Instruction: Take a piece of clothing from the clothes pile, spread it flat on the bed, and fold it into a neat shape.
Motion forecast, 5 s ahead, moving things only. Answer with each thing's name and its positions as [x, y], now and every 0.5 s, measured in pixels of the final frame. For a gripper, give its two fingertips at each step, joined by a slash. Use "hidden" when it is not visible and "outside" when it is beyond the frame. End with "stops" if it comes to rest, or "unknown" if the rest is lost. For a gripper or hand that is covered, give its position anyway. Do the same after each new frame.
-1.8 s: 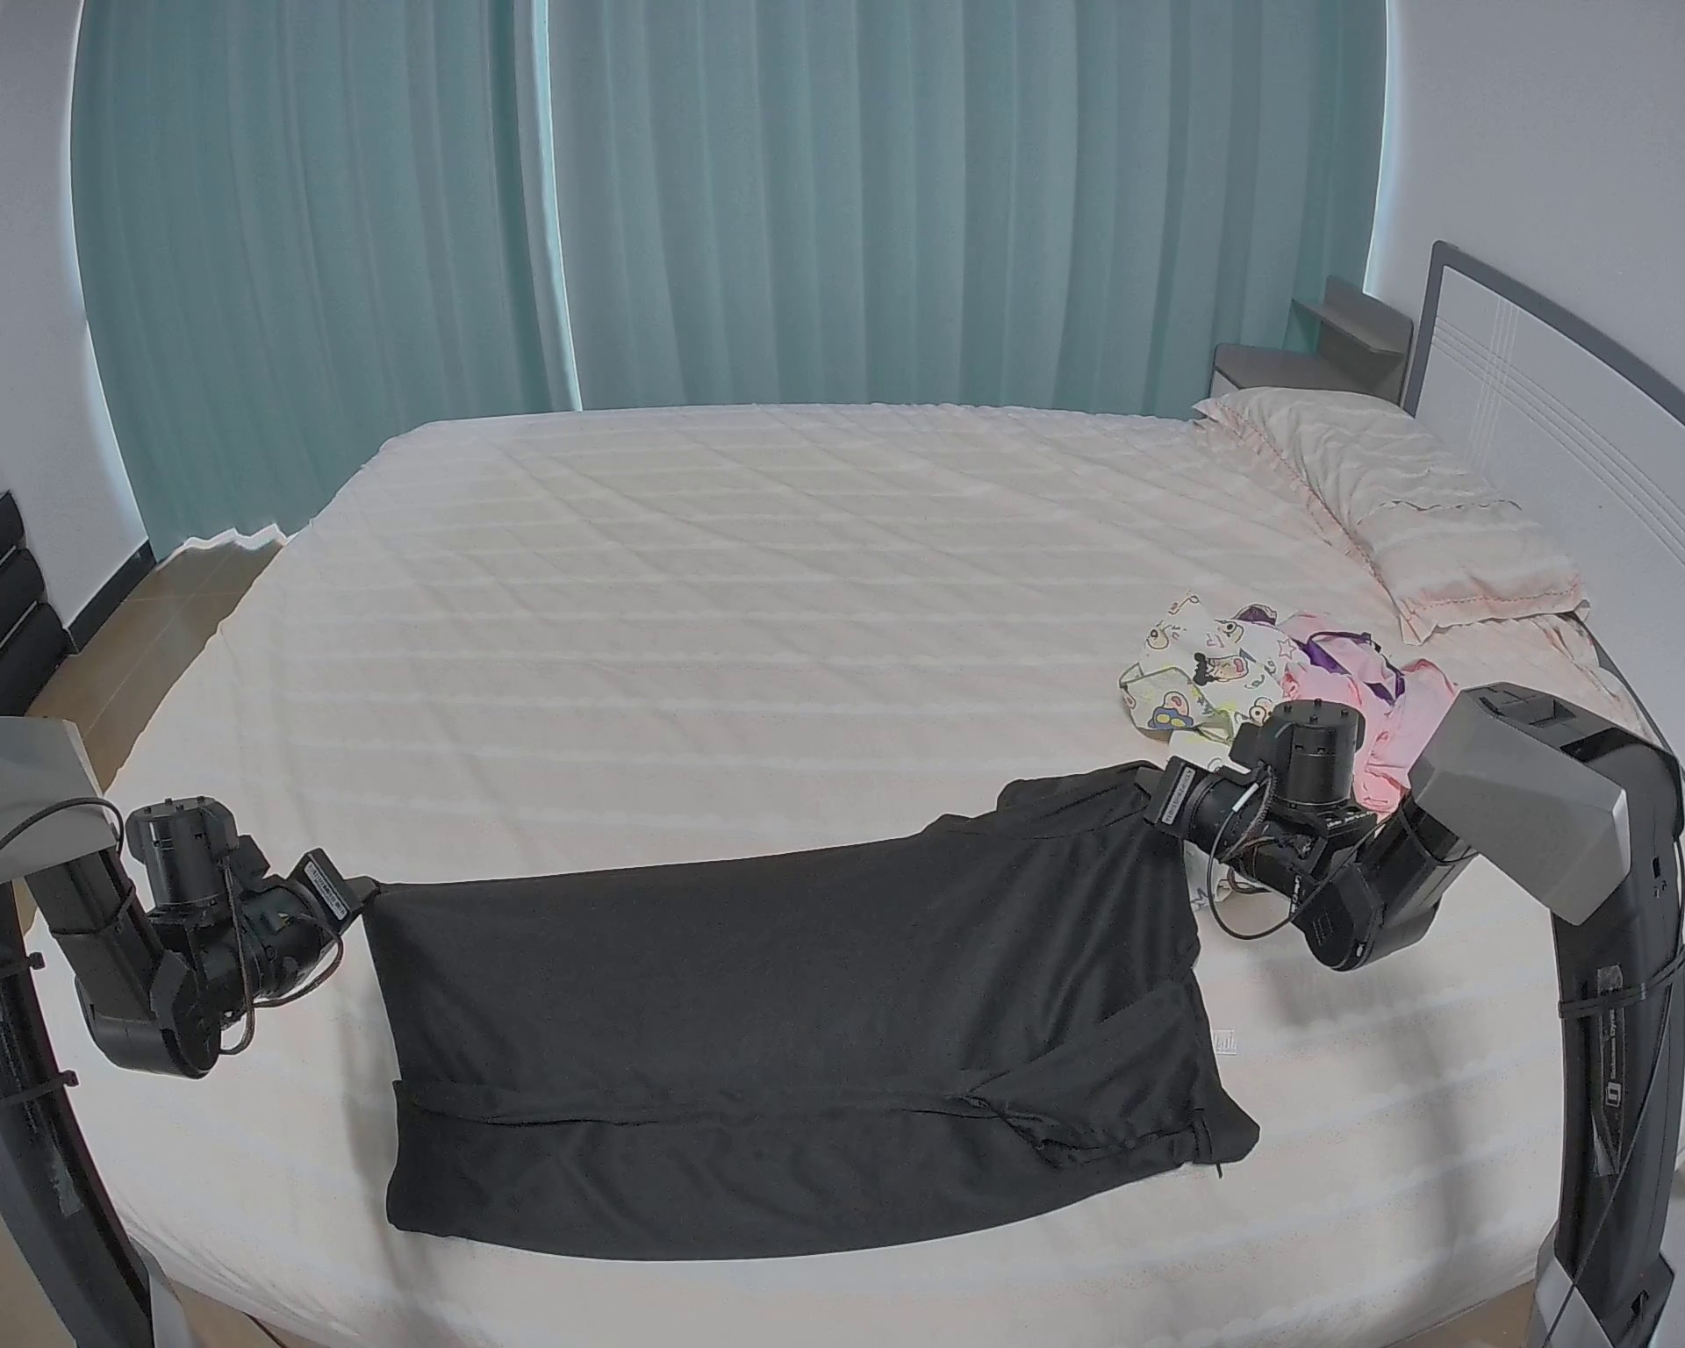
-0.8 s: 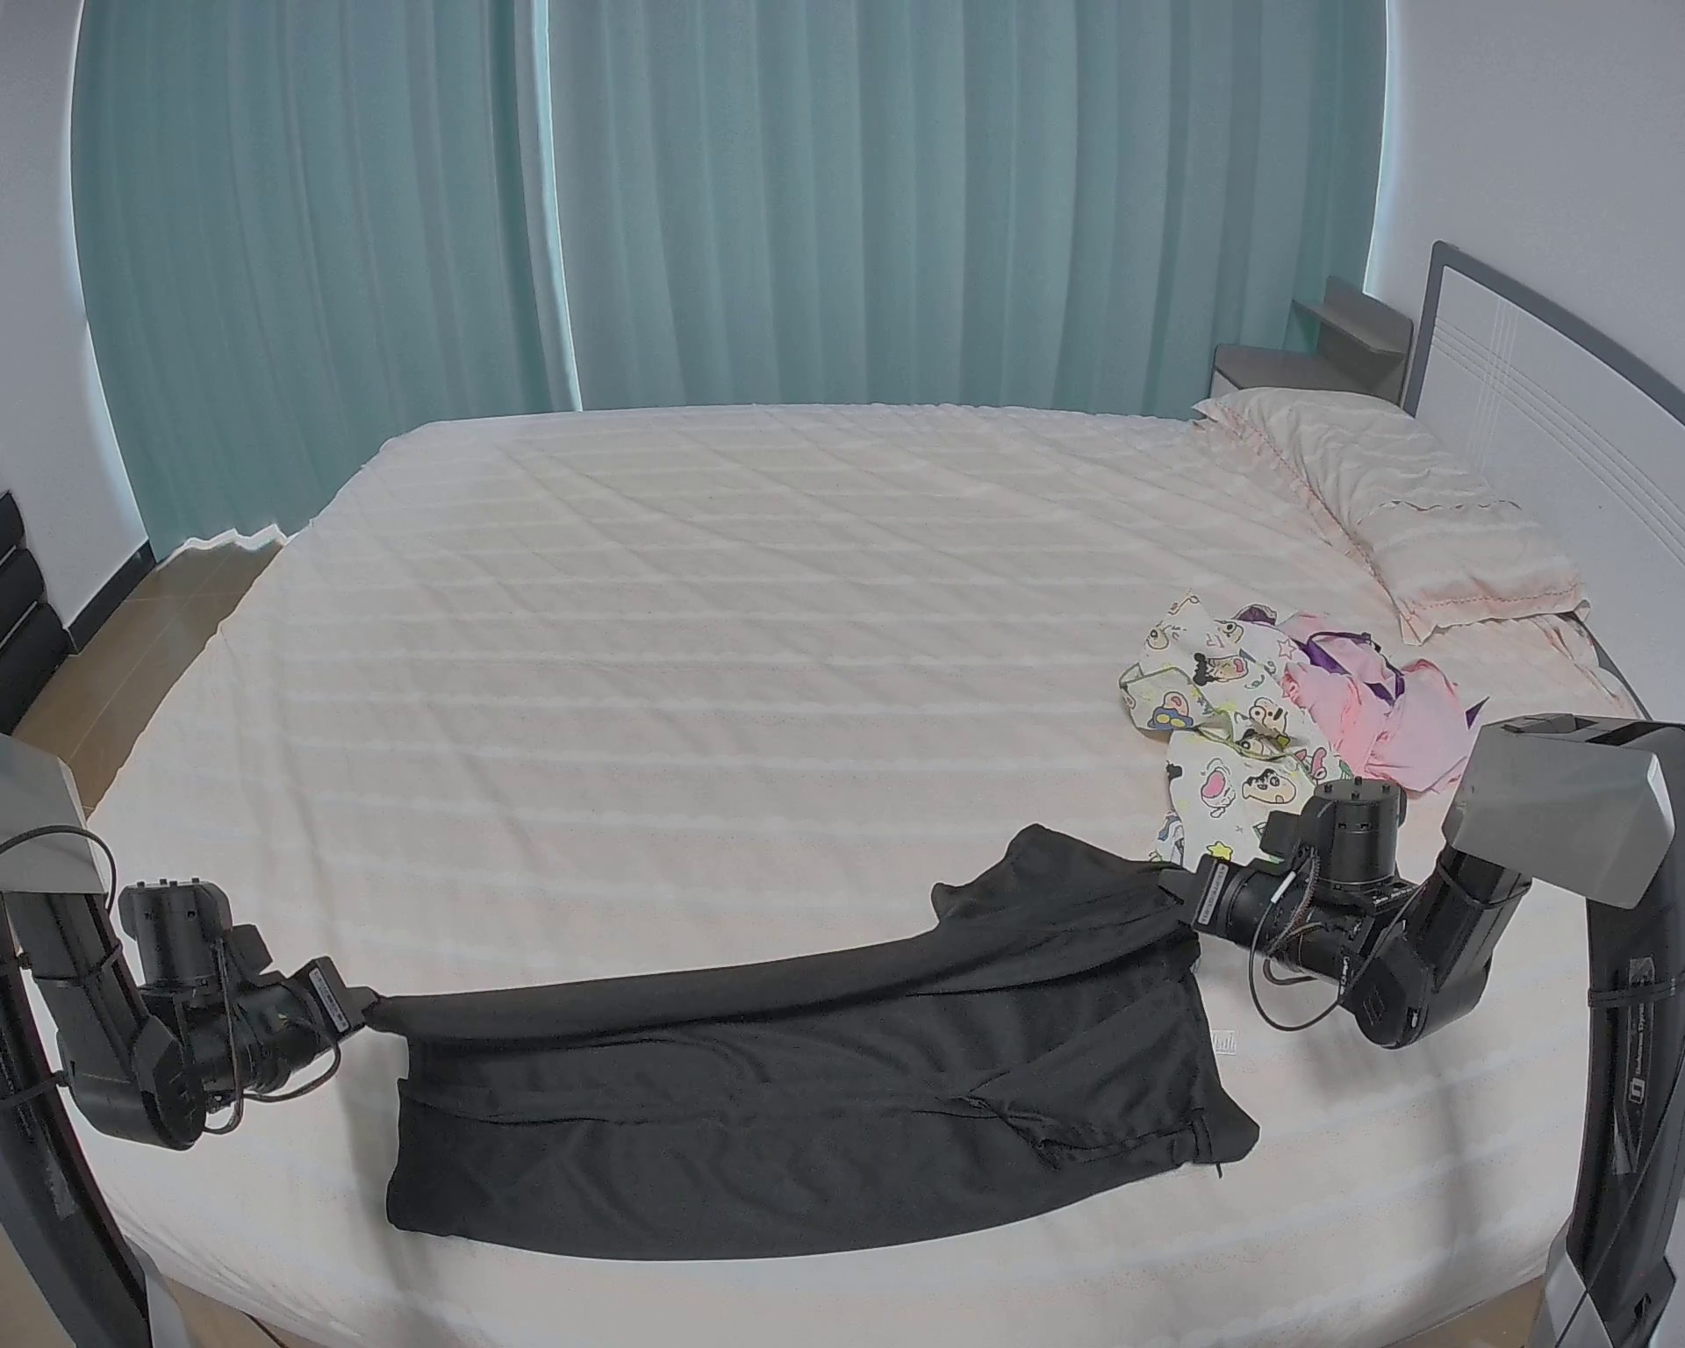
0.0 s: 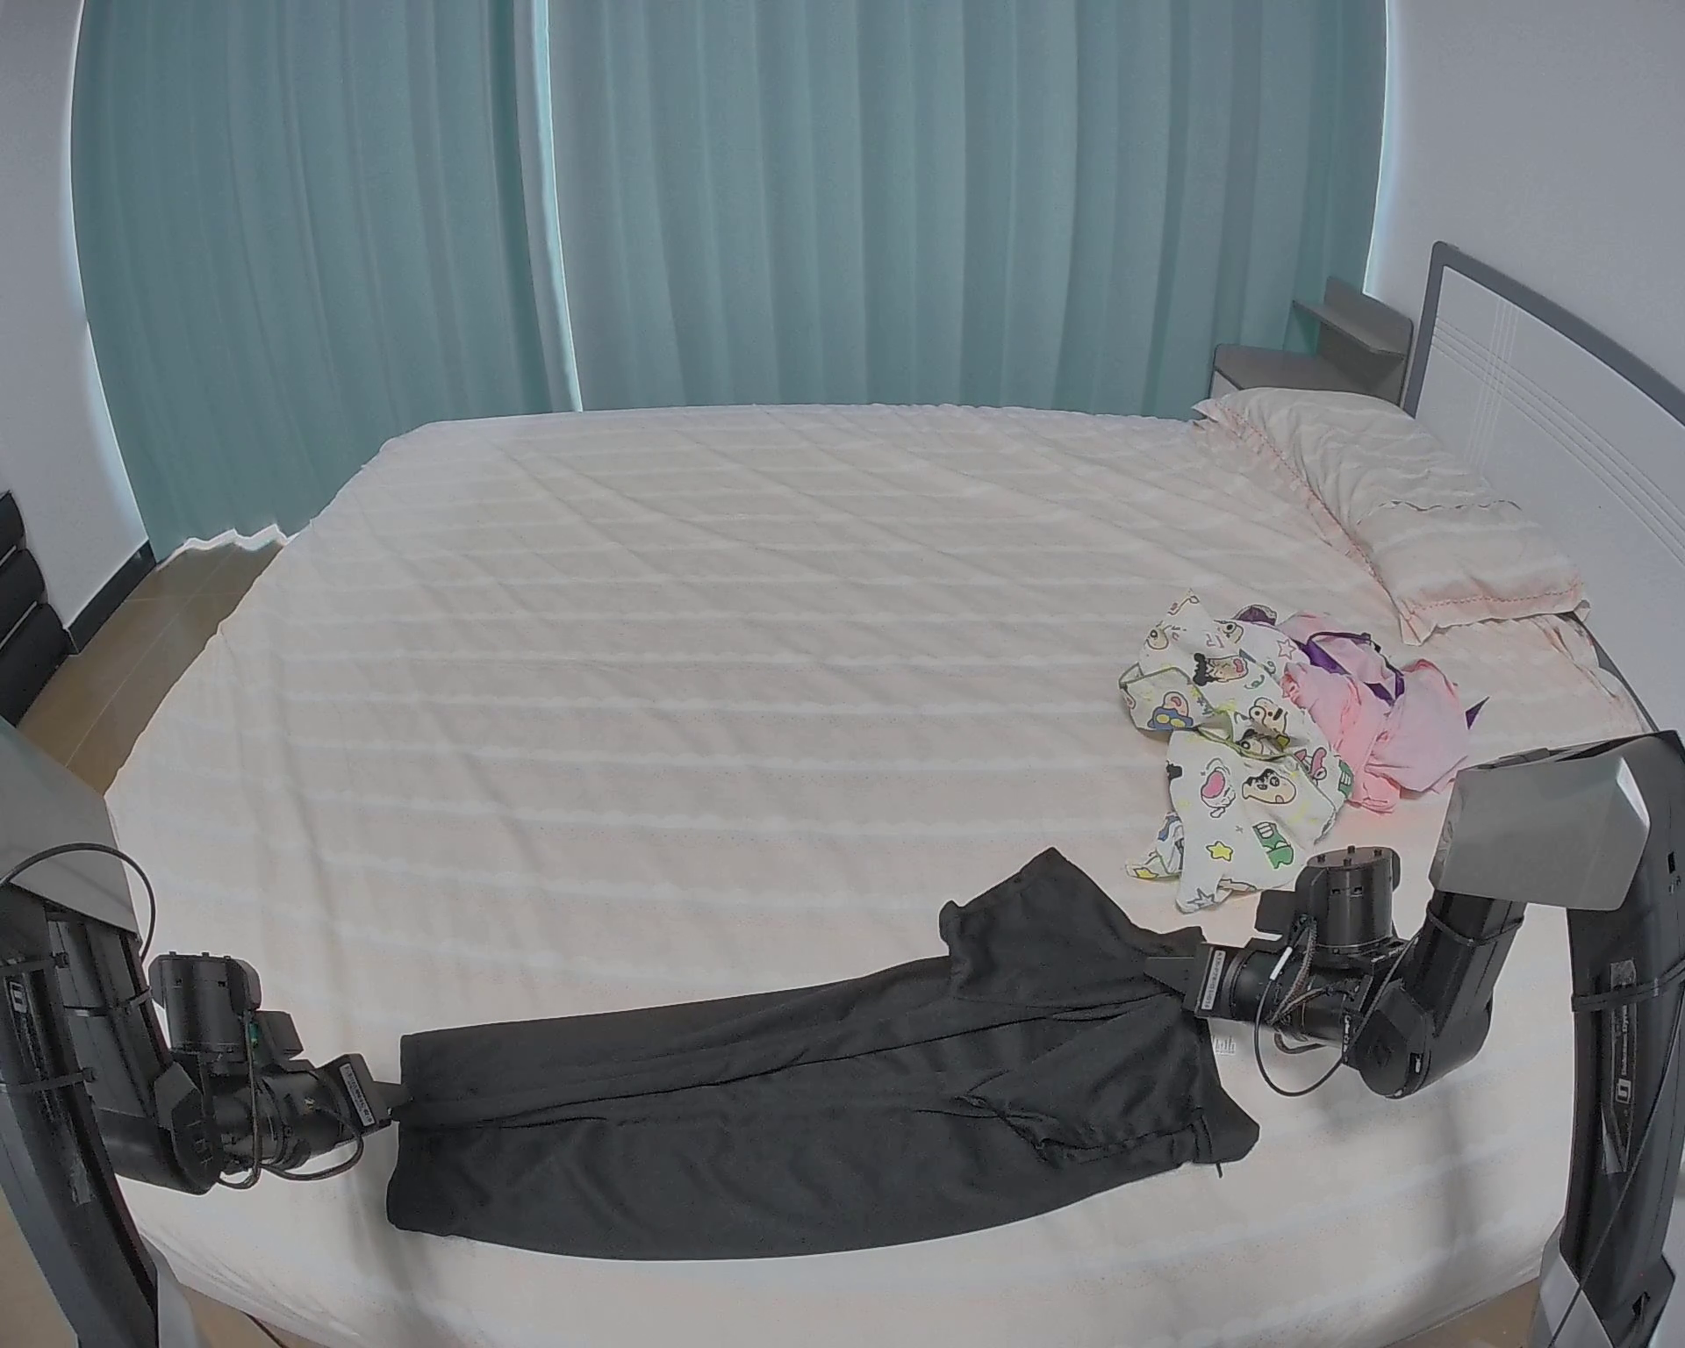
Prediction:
black shirt: [840, 1093] [840, 1093] [840, 1093] [840, 1049] [840, 1003] [840, 968] stops
robot's left gripper: [382, 1104]/[403, 1094] [332, 1122]/[402, 1071] [365, 1109]/[407, 1019] [397, 1157]/[437, 1057] [385, 1159]/[429, 1061] [409, 1172]/[469, 1082] [420, 1129]/[481, 1041] [448, 1096]/[451, 1091] [447, 1100]/[451, 1095] [447, 1101]/[451, 1096] [437, 1110]/[440, 1105]
robot's right gripper: [1153, 961]/[1191, 965] [1170, 875]/[1242, 911] [1189, 860]/[1245, 929] [1219, 928]/[1264, 1014] [1204, 963]/[1251, 1046] [1198, 958]/[1247, 1038] [1186, 968]/[1237, 1046] [1177, 979]/[1233, 1054] [1133, 963]/[1198, 1035] [1152, 966]/[1166, 982] [1164, 1009]/[1171, 1016]

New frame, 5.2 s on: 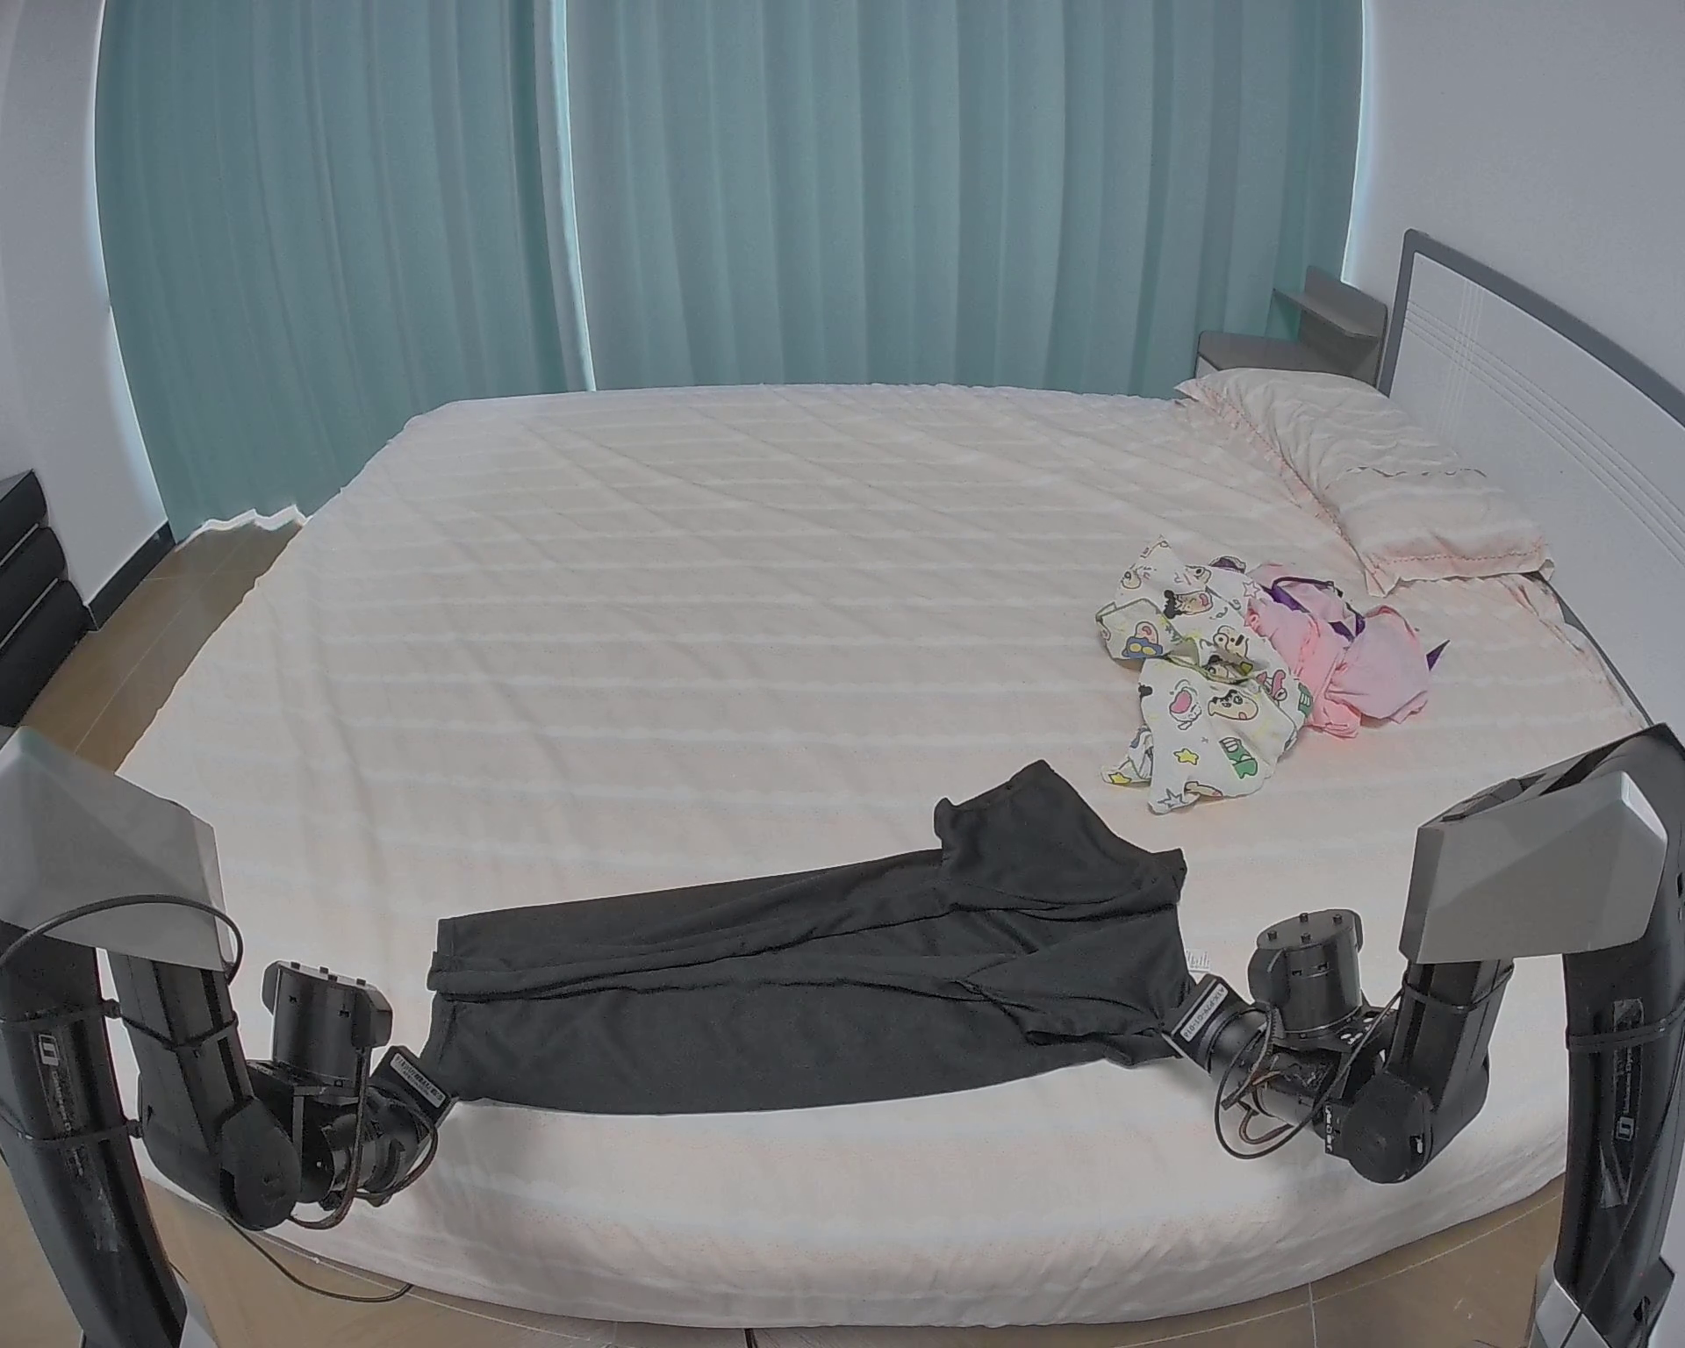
black shirt: [842, 972] [848, 979] [856, 993] [857, 996] [858, 998] [858, 998] [858, 998] [858, 998] [858, 998] [858, 1000] [858, 1036]
robot's left gripper: [433, 1115]/[436, 1110] [423, 1128]/[426, 1123] [410, 1162]/[415, 1158] [378, 1199]/[454, 1128] [398, 1189]/[464, 1110] [409, 1188]/[474, 1108] [409, 1190]/[475, 1111] [409, 1190]/[475, 1111] [410, 1188]/[475, 1108] [417, 1143]/[466, 1047] [411, 1132]/[460, 1037]
robot's right gripper: [1172, 1015]/[1178, 1022] [1184, 1044]/[1191, 1050] [1179, 1089]/[1187, 1093] [1149, 1072]/[1239, 1117] [1200, 995]/[1279, 1047] [1165, 1014]/[1239, 1058] [1202, 1102]/[1221, 1107] [1234, 1104]/[1243, 1108] [1204, 1013]/[1275, 1052] [1145, 954]/[1212, 1012] [1152, 959]/[1219, 1018]

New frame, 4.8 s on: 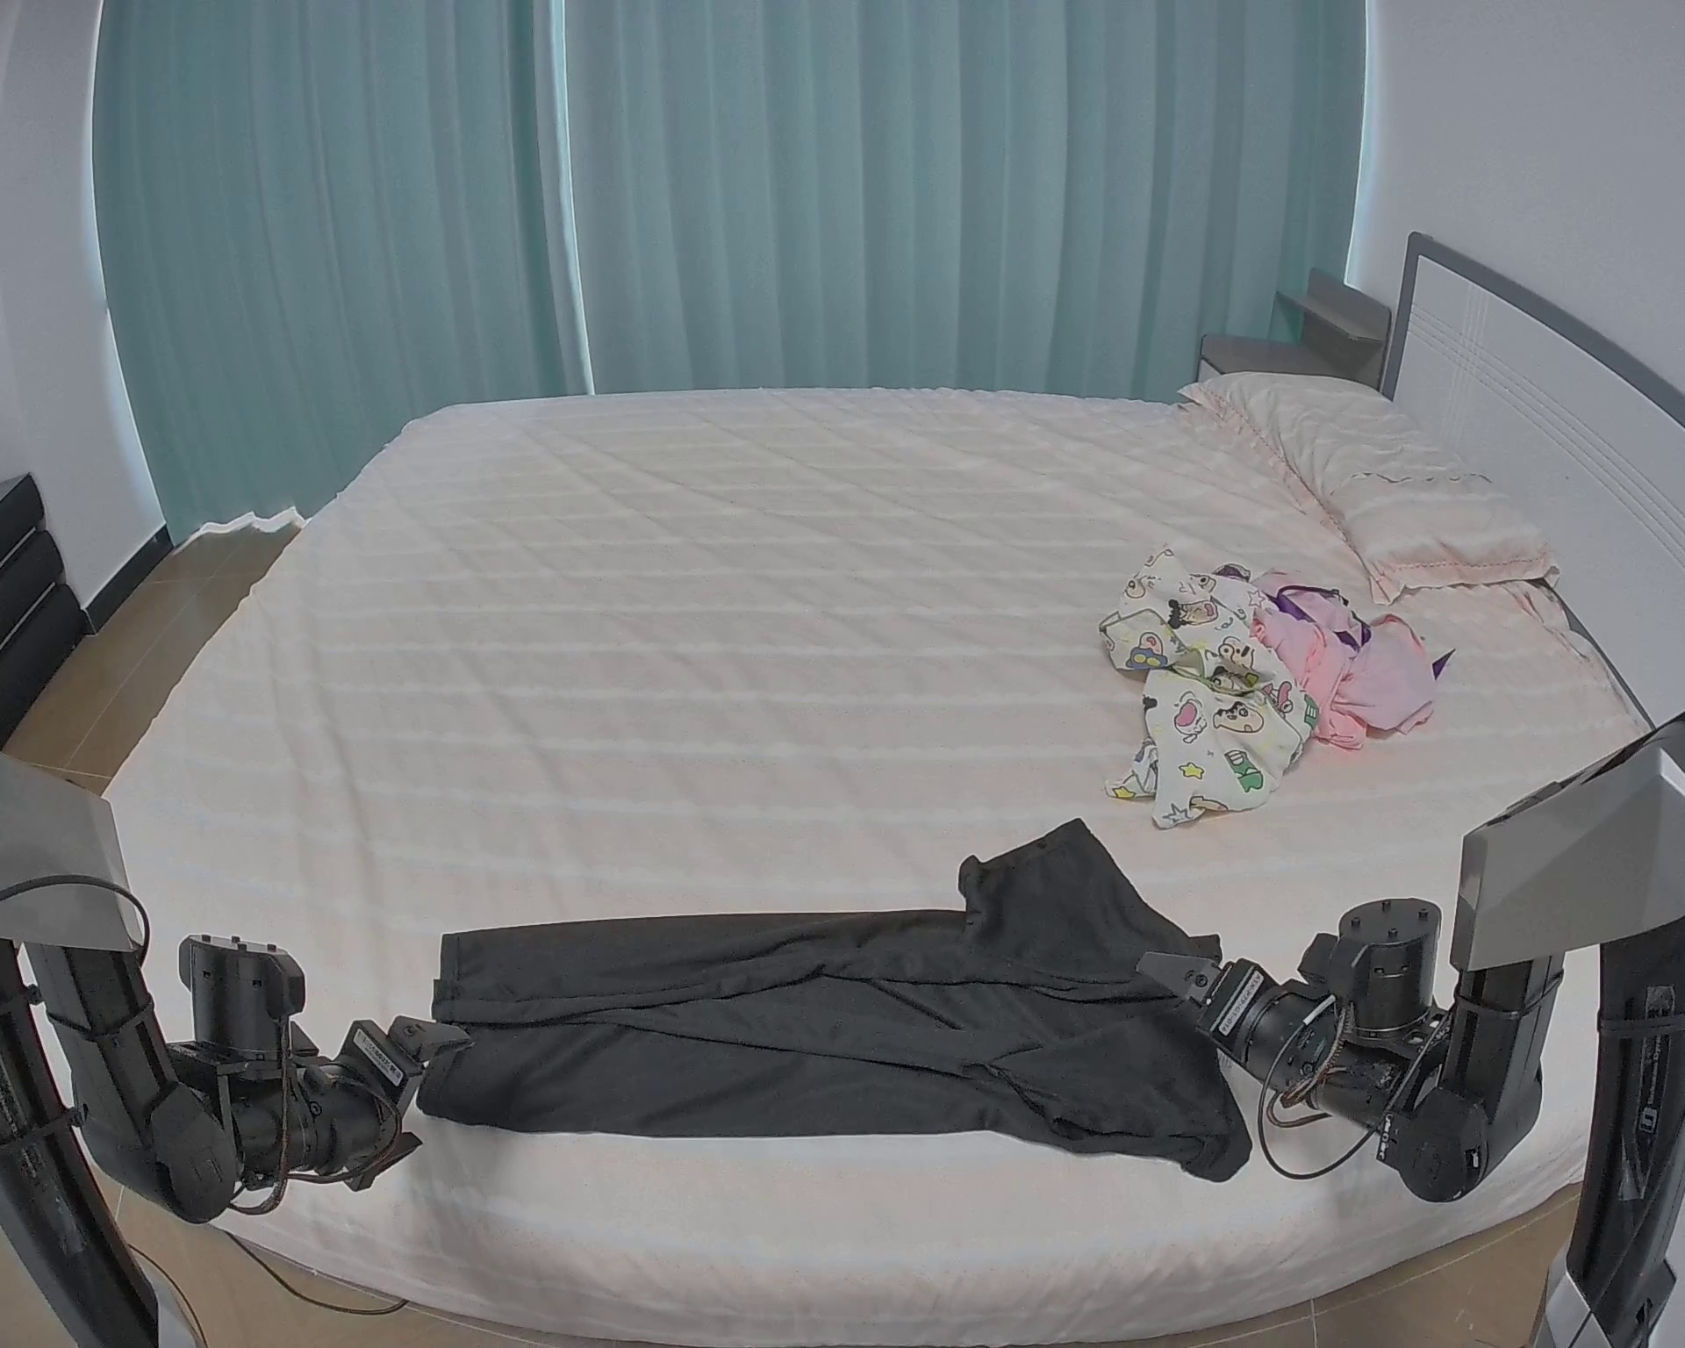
black shirt: [858, 1019] [858, 1061] [858, 1061] [857, 1063] [856, 1064] [856, 1064] [856, 1064] [856, 1064] [852, 1066] stops
robot's left gripper: [415, 1137]/[463, 1040] [395, 1144]/[455, 1058] [412, 1151]/[449, 1121] [426, 1182]/[431, 1178] [410, 1200]/[490, 1138] [398, 1164]/[453, 1083] [388, 1129]/[422, 1036] stops
robot's right gripper: [1148, 959]/[1215, 1018] [1156, 956]/[1222, 1015] [1164, 949]/[1229, 1009] [1174, 944]/[1237, 1005] [1172, 918]/[1241, 970] [1098, 864]/[1175, 900] [1073, 883]/[1150, 912] [1118, 918]/[1136, 924] [1149, 944]/[1153, 945] [1179, 985]/[1183, 986] [1194, 1027]/[1199, 1027]

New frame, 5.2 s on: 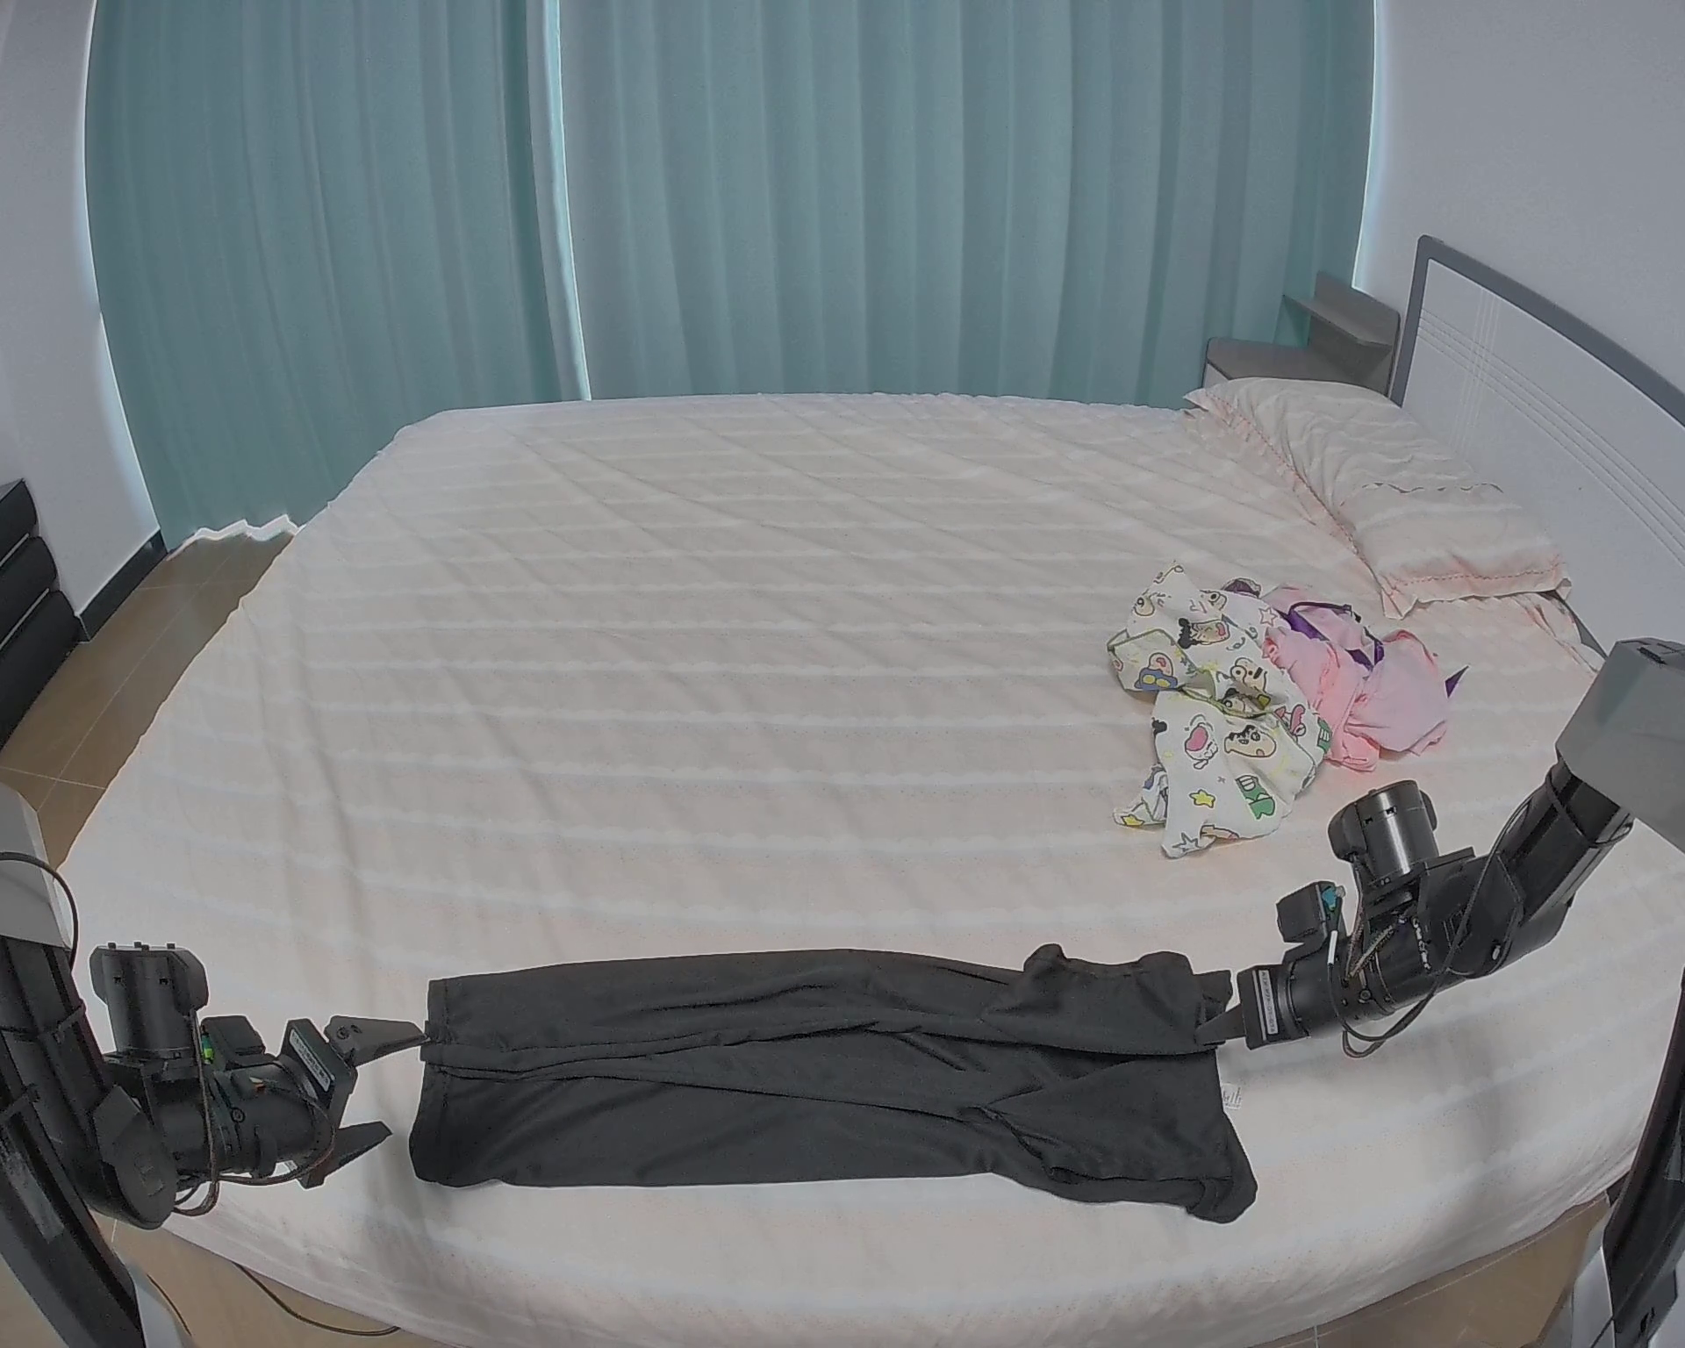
robot's left gripper: [384, 1127]/[418, 1035] [384, 1127]/[418, 1035] [383, 1127]/[419, 1036] [384, 1127]/[421, 1036] [384, 1127]/[421, 1036] [387, 1128]/[424, 1037] [389, 1132]/[430, 1042] [391, 1133]/[432, 1044] [391, 1133]/[432, 1044] [385, 1138]/[429, 1049] [364, 1041]/[424, 958]
robot's right gripper: [1200, 1034]/[1204, 1033] [1158, 1007]/[1241, 1003] [1113, 941]/[1196, 965] [1155, 975]/[1161, 976] [1153, 975]/[1185, 981] [1059, 885]/[1151, 902] [979, 947]/[1071, 954] [1021, 945]/[1026, 945] [979, 926]/[1057, 933] [1004, 848]/[1095, 891] [1118, 925]/[1193, 992]

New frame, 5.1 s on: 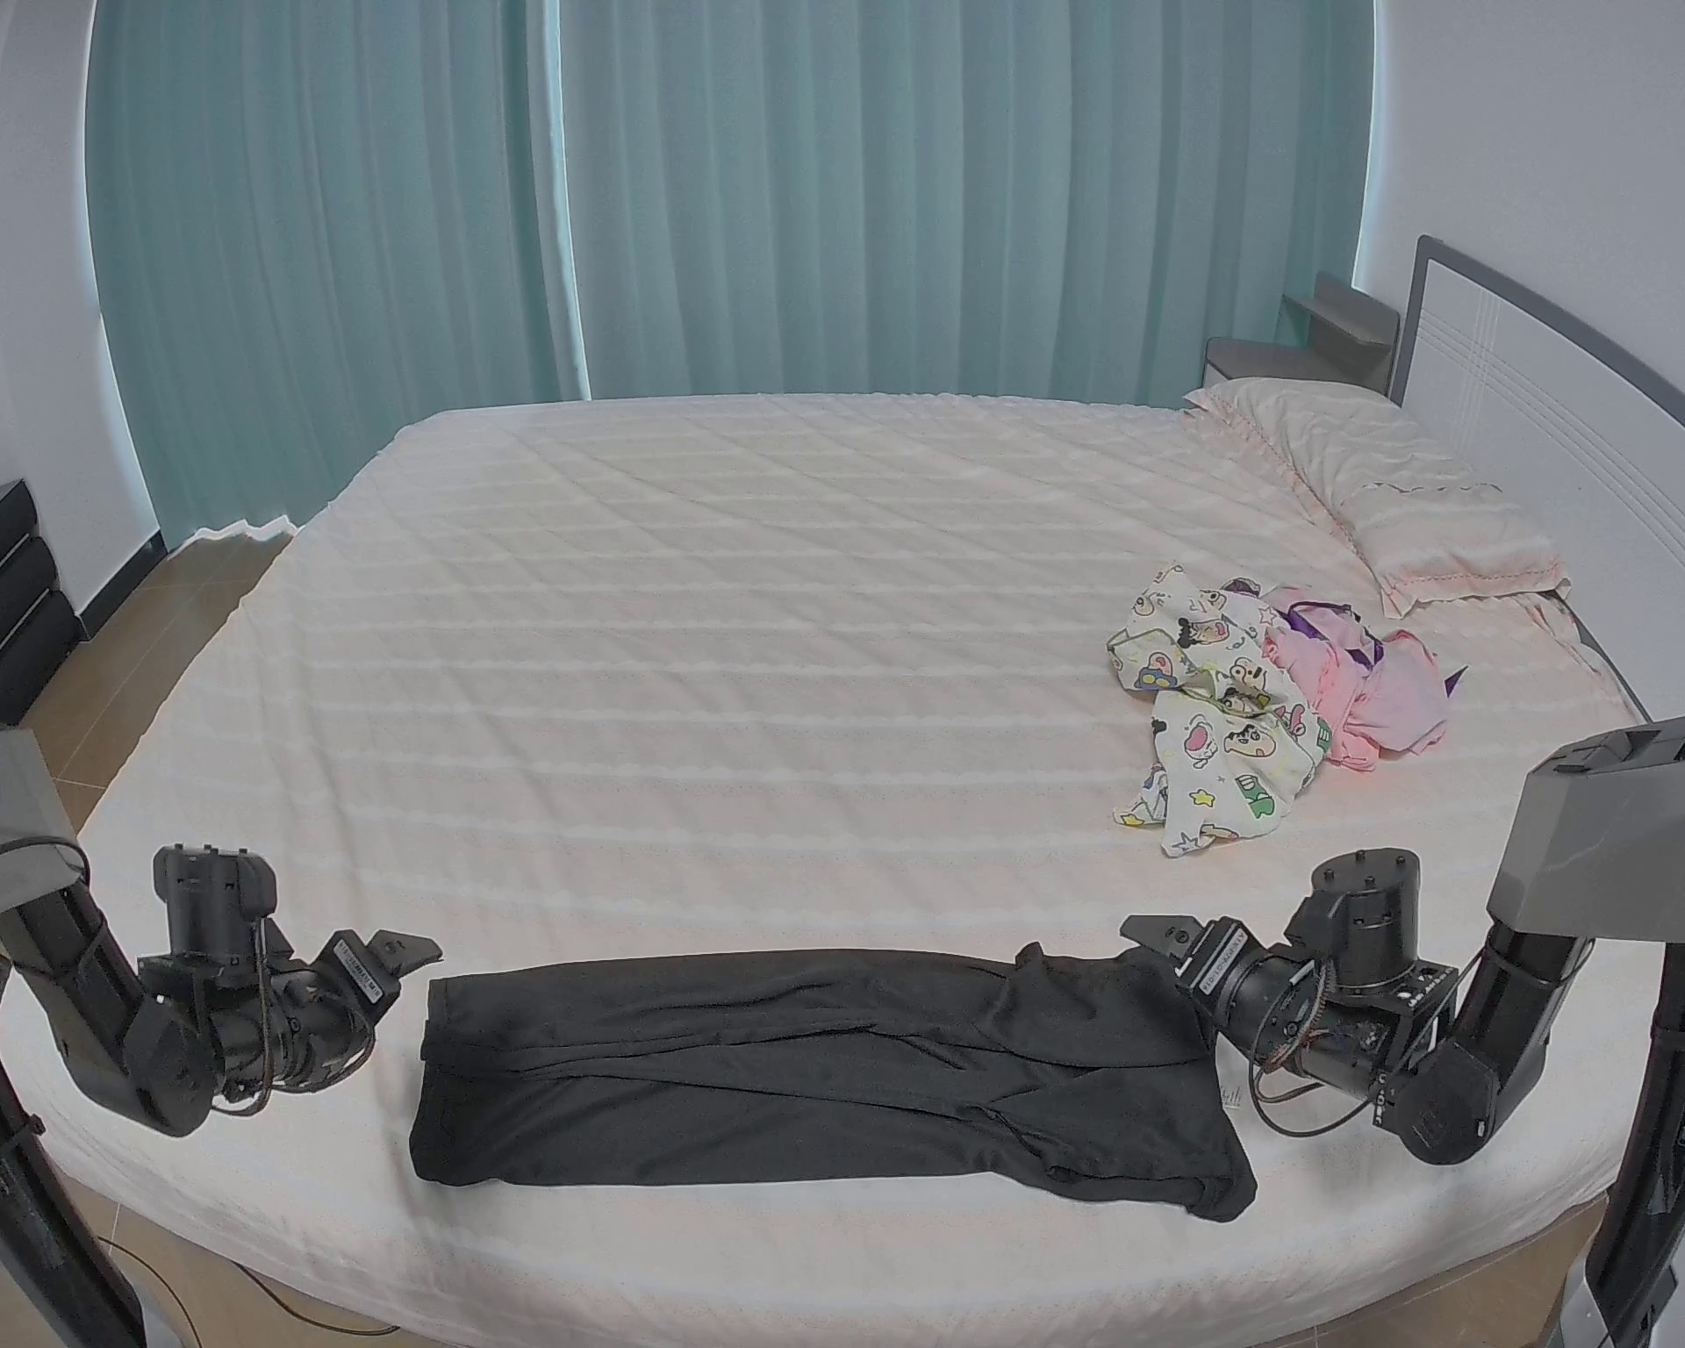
black shirt: [842, 1074] [842, 1074] [842, 1074] [838, 1076] [834, 1078] [829, 1079] [787, 1082] [658, 1085] [677, 1085] [716, 1090] [670, 1092]
robot's left gripper: [369, 1035]/[435, 954] [409, 1038]/[495, 991] [417, 1054]/[503, 1012] [431, 1070]/[519, 1034] [467, 1062]/[476, 1059] [428, 1043]/[436, 1038] [368, 1023]/[376, 1018] [224, 951]/[230, 944] [297, 946]/[304, 938] [428, 982]/[438, 975] [498, 1004]/[509, 997]
robot's right gripper: [1130, 923]/[1201, 995] [1151, 961]/[1208, 1036] [1128, 991]/[1189, 1061] [1113, 1006]/[1177, 1073] [1111, 1008]/[1177, 1075] [1116, 1010]/[1181, 1076] [1133, 1003]/[1197, 1071] [1145, 999]/[1207, 1068] [1148, 997]/[1210, 1066] stops

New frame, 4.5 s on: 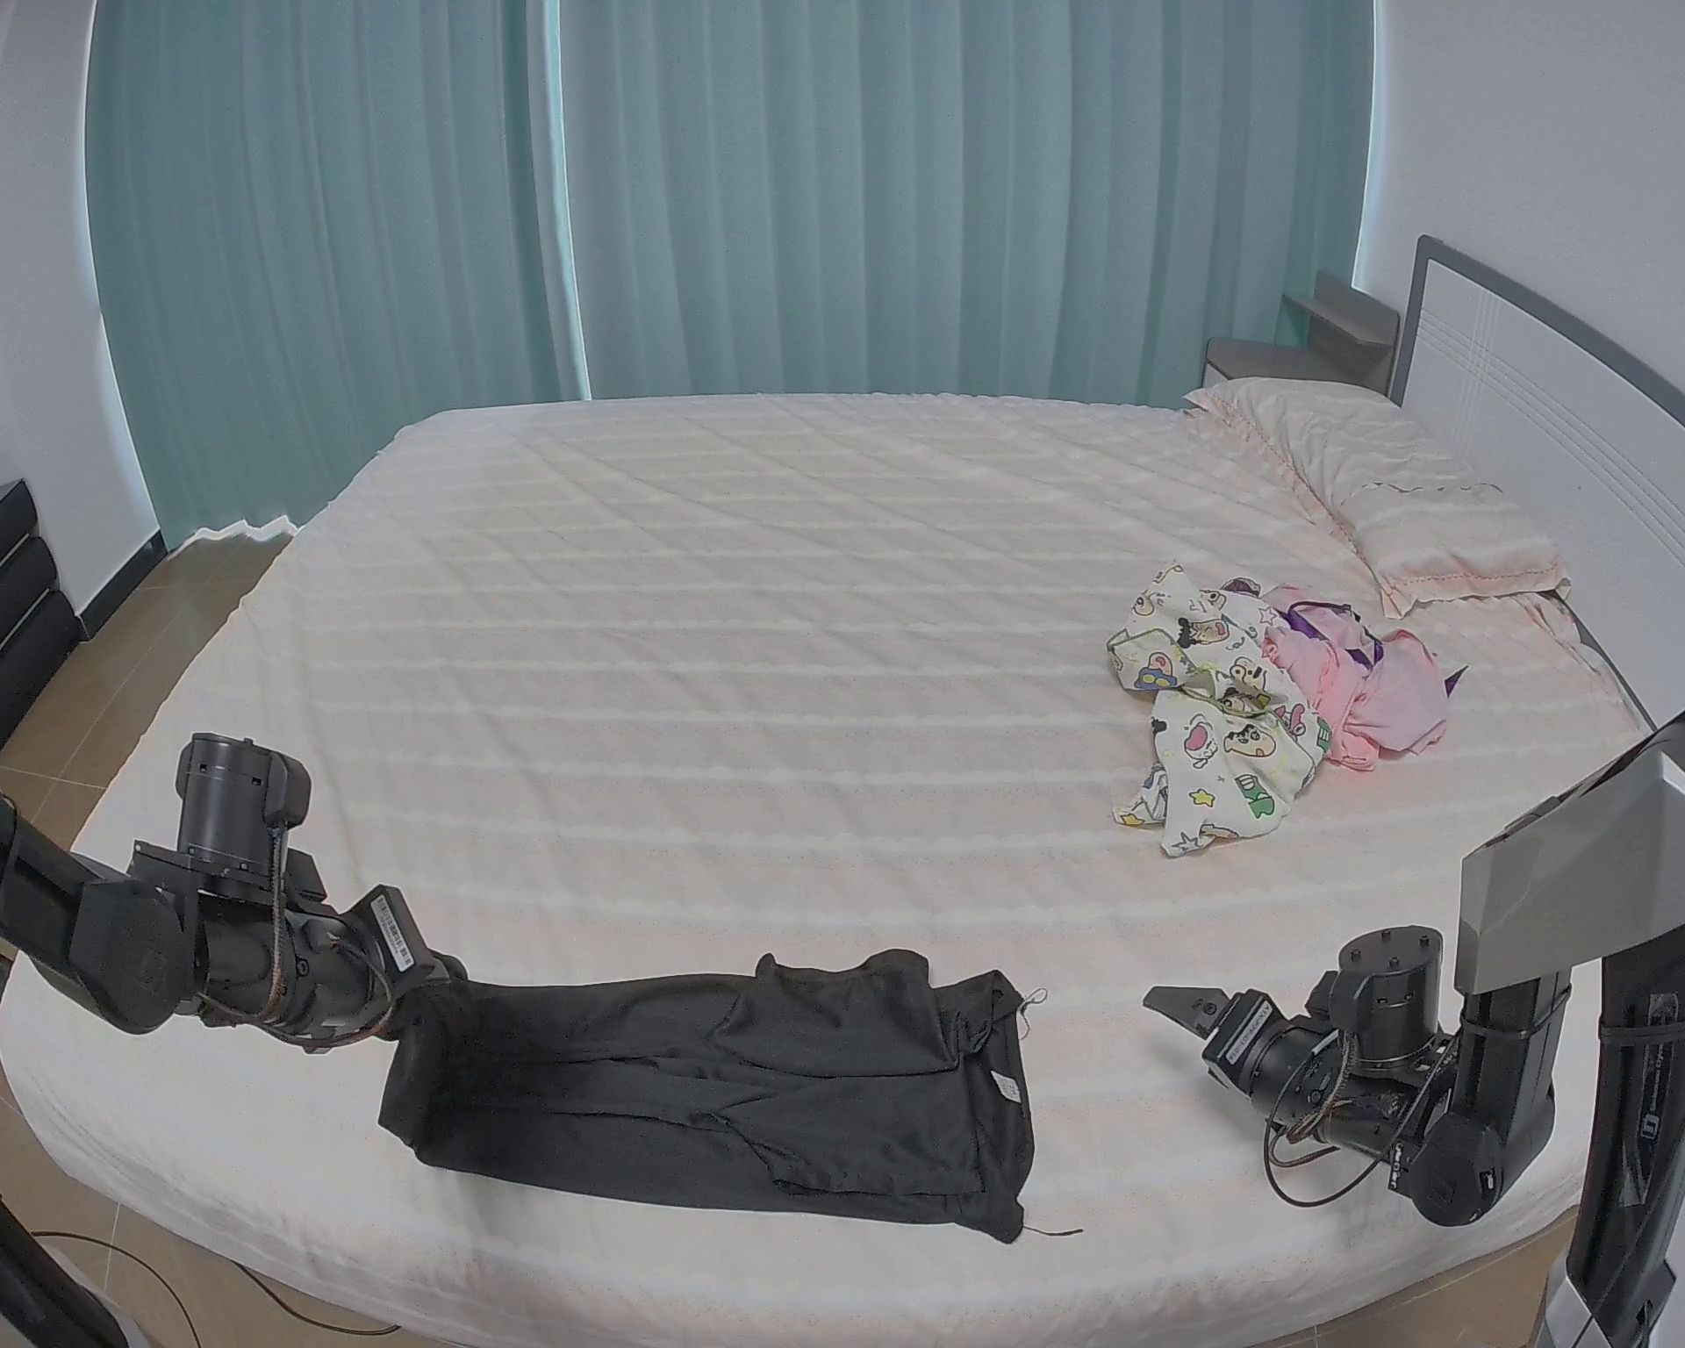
black shirt: [716, 1090] [670, 1092] [624, 1094] [586, 1095] [581, 1097] [577, 1098] [610, 1080] [644, 1062] [694, 1048] [808, 1052] [856, 1057]
robot's left gripper: [428, 982]/[438, 975] [498, 1004]/[509, 997] [590, 1012]/[602, 1006] [668, 1020]/[681, 1014] [622, 1035]/[745, 972] [570, 1100]/[681, 1010] [543, 1137]/[632, 1030] [486, 1118]/[549, 1003] [449, 1097]/[497, 982] [449, 1090]/[496, 978] [454, 1107]/[504, 999]
robot's right gripper: [1154, 993]/[1215, 1064] [1158, 991]/[1218, 1062] [1158, 987]/[1219, 1058] [1159, 989]/[1220, 1060] [1158, 994]/[1219, 1064] [1155, 998]/[1217, 1068] [1149, 1007]/[1211, 1075] [1131, 1017]/[1198, 1080] [1023, 941]/[1108, 987] [872, 971]/[974, 1002] [912, 961]/[1015, 984]

